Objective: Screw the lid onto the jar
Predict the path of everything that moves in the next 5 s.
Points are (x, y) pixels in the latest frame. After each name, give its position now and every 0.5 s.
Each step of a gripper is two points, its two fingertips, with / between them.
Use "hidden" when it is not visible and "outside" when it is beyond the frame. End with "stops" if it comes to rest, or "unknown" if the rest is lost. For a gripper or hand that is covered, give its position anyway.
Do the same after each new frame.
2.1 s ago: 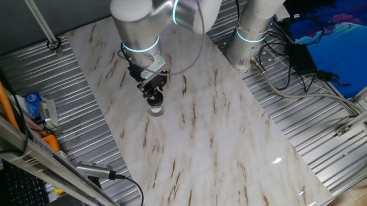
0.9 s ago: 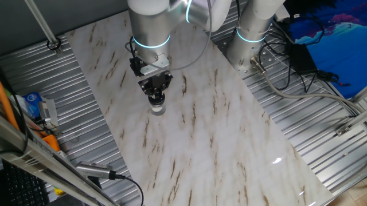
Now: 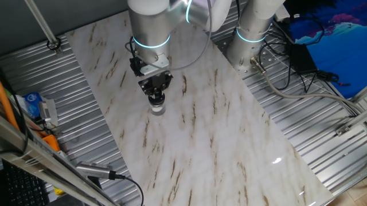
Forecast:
gripper: (162, 93)/(153, 97) (162, 93)/(153, 97) (159, 94)/(154, 96) (159, 95)/(154, 96) (159, 96)/(154, 94) (158, 97)/(154, 94) (157, 98)/(154, 93) (157, 98)/(154, 94) (158, 98)/(154, 94) (161, 102)/(150, 93) (164, 100)/(148, 91)

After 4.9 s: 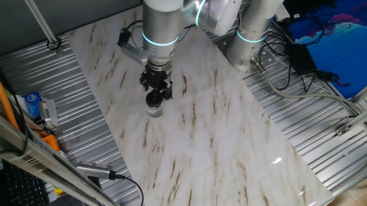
gripper: (164, 101)/(148, 91) (165, 99)/(146, 93) (165, 95)/(149, 93) (161, 94)/(153, 93) (160, 94)/(154, 94) (160, 95)/(154, 93) (159, 95)/(155, 92) (158, 96)/(155, 92) (157, 96)/(155, 91) (157, 98)/(154, 92) (161, 99)/(152, 88)

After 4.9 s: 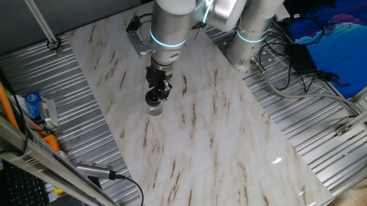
gripper: (160, 100)/(152, 88) (162, 98)/(149, 90) (163, 94)/(148, 90) (157, 84)/(140, 83) (139, 85)/(132, 86) (127, 90)/(127, 90) (128, 90)/(128, 90) (128, 89)/(128, 89) (116, 87)/(116, 87) (111, 82)/(111, 82) (111, 82)/(111, 82)

